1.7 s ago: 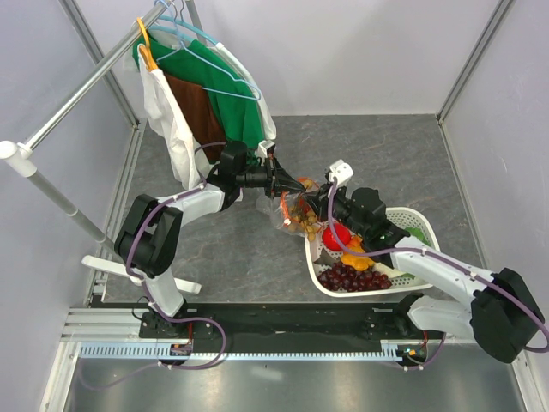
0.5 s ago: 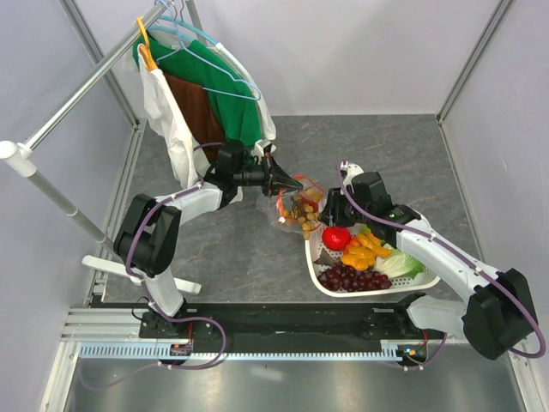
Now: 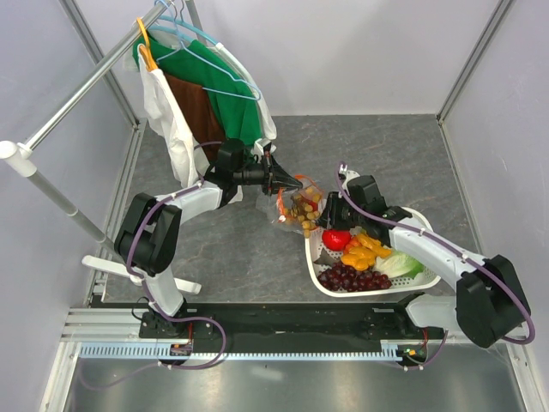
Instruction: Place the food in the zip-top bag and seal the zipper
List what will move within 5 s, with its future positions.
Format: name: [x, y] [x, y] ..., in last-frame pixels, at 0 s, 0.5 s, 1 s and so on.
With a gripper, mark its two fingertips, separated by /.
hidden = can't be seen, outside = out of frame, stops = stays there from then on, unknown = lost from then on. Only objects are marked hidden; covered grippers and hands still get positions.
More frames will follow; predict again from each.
bunch of tan longans: [302, 211] [307, 204] [299, 203] [297, 199] [293, 210] [291, 212] [286, 219] [279, 219] stops
red-orange mango: [308, 201] [315, 198] [309, 203] [307, 199] [304, 218] [304, 213] [308, 216] [300, 208] [304, 213] stops
robot's left gripper: [302, 185]/[302, 185] [300, 186]/[300, 186] [289, 175]/[289, 175] [289, 173]/[289, 173] [280, 181]/[282, 183] [288, 181]/[288, 181] [282, 184]/[282, 184] [286, 181]/[286, 181] [289, 184]/[289, 184] [291, 186]/[291, 186] [293, 187]/[293, 187]
robot's right gripper: [317, 223]/[324, 223] [323, 213]/[323, 213] [323, 209]/[323, 209] [321, 198]/[321, 198] [317, 202]/[317, 202] [313, 201]/[313, 201] [309, 201]/[309, 201] [316, 207]/[316, 207] [337, 235]/[351, 210] [369, 273]/[369, 240] [371, 268]/[366, 237]

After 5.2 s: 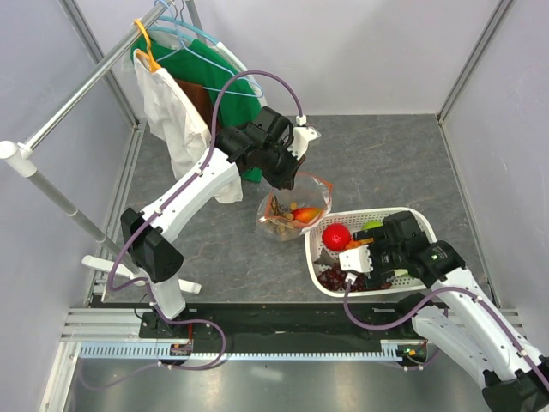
clear zip-top bag with orange zipper: [293, 207] [293, 207] [293, 206] [292, 204] [289, 203] [280, 199] [285, 191] [296, 193] stops
bunch of tan longans: [281, 221] [281, 221] [281, 221] [280, 221] [278, 219] [271, 211] [276, 211] [289, 216] [288, 219] stops
red-orange mango: [306, 214] [306, 214] [306, 213] [305, 211] [301, 209] [291, 204] [295, 202] [301, 202] [301, 201] [302, 197] [302, 196]
yellow-orange ginger root: [361, 250] [359, 250] [352, 212] [329, 181] [317, 188] [310, 190] [316, 178] [308, 183] [304, 195] [298, 210] [298, 209]
robot's left gripper: [293, 188]/[293, 188] [293, 188]/[293, 188] [291, 186]/[291, 186] [289, 183]/[289, 183] [291, 184]/[291, 184] [287, 178]/[287, 178] [287, 172]/[287, 172] [299, 172]/[299, 172] [300, 178]/[300, 178] [296, 176]/[296, 176] [295, 176]/[295, 176]
robot's right gripper: [369, 268]/[362, 238] [359, 253]/[357, 242] [350, 212]/[353, 204] [327, 168]/[333, 169] [317, 179]/[321, 185] [311, 180]/[315, 186] [319, 170]/[323, 176] [310, 173]/[314, 179] [304, 173]/[316, 191] [326, 187]/[349, 183] [341, 243]/[353, 222]

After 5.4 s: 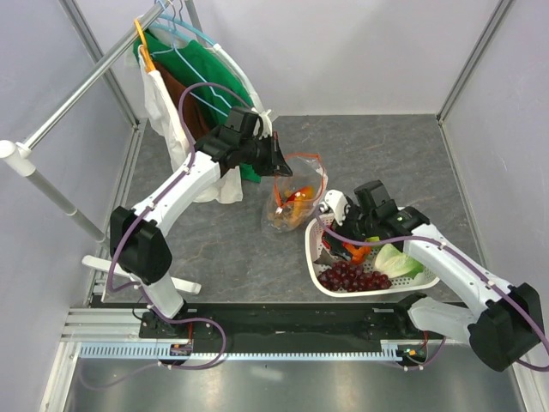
red apple: [335, 238] [333, 226] [330, 212] [311, 176] [298, 183] [297, 192] [294, 194] stops
green apple: [374, 233] [374, 233] [374, 233] [374, 233] [374, 233] [374, 233] [374, 233] [374, 233] [373, 233] [368, 223] [334, 173]
small orange pumpkin: [357, 249] [354, 248] [351, 246] [338, 241] stops
robot's right gripper: [331, 252]/[343, 227] [330, 252]/[340, 227] [333, 246]/[343, 225] [310, 186]/[326, 164] [295, 197]/[310, 178] [325, 178]/[347, 159] [360, 236]/[379, 217] [365, 242]/[384, 224] [366, 246]/[384, 227] [361, 234]/[377, 218] [329, 182]/[346, 167]

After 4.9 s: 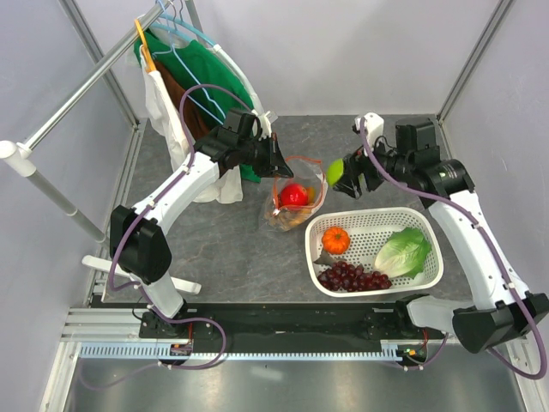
green apple: [338, 173] [300, 174] [308, 195] [309, 195] [309, 195] [308, 194] [308, 194] [308, 194] [308, 198] [306, 205] [294, 217]
bunch of dark red grapes: [353, 277] [353, 277] [353, 277] [353, 277] [353, 277] [351, 277] [336, 259] [318, 192] [303, 161] [292, 188] [281, 203]
robot's right gripper: [335, 185]/[353, 170] [296, 185]/[312, 168] [318, 199]/[336, 177] [357, 266]/[359, 238] [352, 283]/[348, 258] [342, 277]/[341, 271] [336, 252]/[336, 252] [323, 187]/[323, 187] [306, 161]/[306, 161] [295, 188]/[295, 188] [282, 208]/[282, 208]

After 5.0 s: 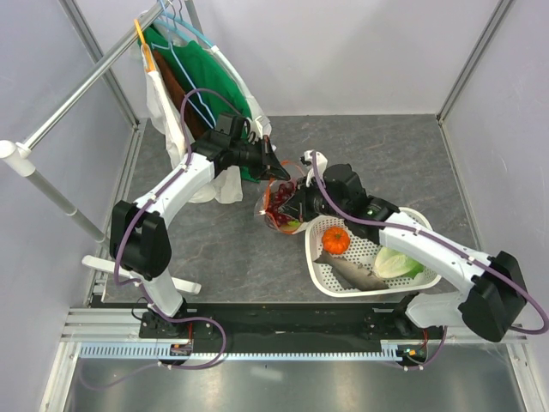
bunch of tan longans: hidden [279, 220] [280, 222] [280, 222] [281, 220] [280, 219] [276, 220] [279, 220] [269, 211] [260, 223] [259, 223]
red-orange mango: hidden hidden [299, 191] [298, 191] hidden [301, 187] [300, 189] [299, 185] [287, 174] [286, 192] [287, 194]
red apple: [289, 192] [289, 191] [291, 191] [290, 191] [288, 190] [287, 191] [287, 194] [284, 192] [278, 185] [273, 197] [274, 197]
green apple: [293, 217] [300, 211] [302, 209] [301, 209] [303, 199] [307, 201] [306, 205] [305, 199] [299, 187] [294, 209] [294, 211]
bunch of dark red grapes: [280, 203] [283, 203] [283, 203] [283, 203] [281, 199] [286, 203] [286, 206] [285, 206] [281, 198] [275, 214] [275, 215]
robot's left gripper: [289, 177]/[289, 177] [289, 176]/[289, 176] [288, 176]/[288, 176] [288, 176]/[288, 176] [284, 178]/[284, 178] [283, 178]/[283, 178] [286, 180]/[288, 180] [278, 181]/[278, 181] [273, 175]/[273, 175] [273, 182]/[273, 182] [274, 181]/[274, 181]
robot's right gripper: [282, 208]/[282, 208] [282, 200]/[291, 193] [307, 200]/[316, 194] [308, 210]/[311, 209] [327, 176]/[327, 176] [318, 190]/[334, 188] [318, 218]/[318, 218] [319, 205]/[319, 205] [317, 188]/[317, 188] [321, 189]/[340, 182] [336, 246]/[348, 222]

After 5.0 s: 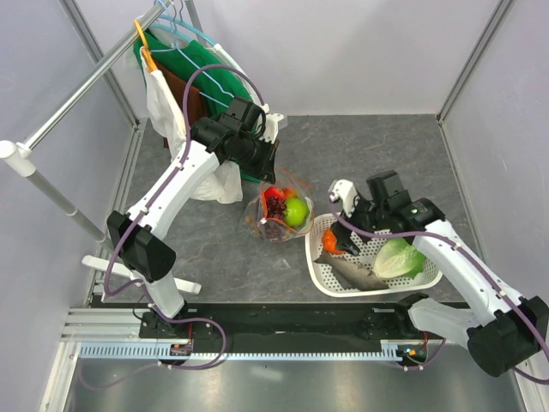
clear zip-top bag with orange zipper: [280, 207] [279, 207] [277, 207] [279, 206] [279, 207] [280, 208] [281, 208] [282, 207] [288, 205] [290, 209] [292, 209]
bunch of tan longans: [259, 223] [259, 223] [259, 223] [259, 223] [258, 223] [258, 224] [258, 224] [260, 224] [274, 231] hidden hidden
red apple: [274, 197] [274, 197] [274, 197] [274, 197] [274, 197] [274, 197] [275, 198] [277, 199] [287, 198] stops
green apple: [294, 211] [294, 211] [293, 211] [294, 211] hidden [294, 206] [296, 206] [297, 208] [302, 205] stops
small orange pumpkin: [335, 240] [335, 240] [335, 240] [332, 211] [293, 207] [296, 211] [302, 218] [302, 217] [293, 213] [297, 220] [298, 217]
robot's left gripper: [274, 181]/[274, 181] [275, 181]/[275, 181] [275, 181]/[275, 181] [275, 181]/[275, 181] [277, 182]/[277, 182] [278, 183]/[278, 183] [278, 183]/[278, 183] [279, 184]/[279, 184] [284, 186]/[284, 186] [262, 193]/[270, 202] [251, 232]/[256, 247]
robot's right gripper: [336, 246]/[348, 222] [332, 255]/[339, 229] [333, 256]/[339, 234] [334, 235]/[344, 211] [294, 219]/[302, 194] [291, 206]/[303, 181] [304, 200]/[324, 178] [313, 216]/[321, 212] [307, 202]/[307, 202] [311, 209]/[311, 209] [313, 203]/[313, 203]

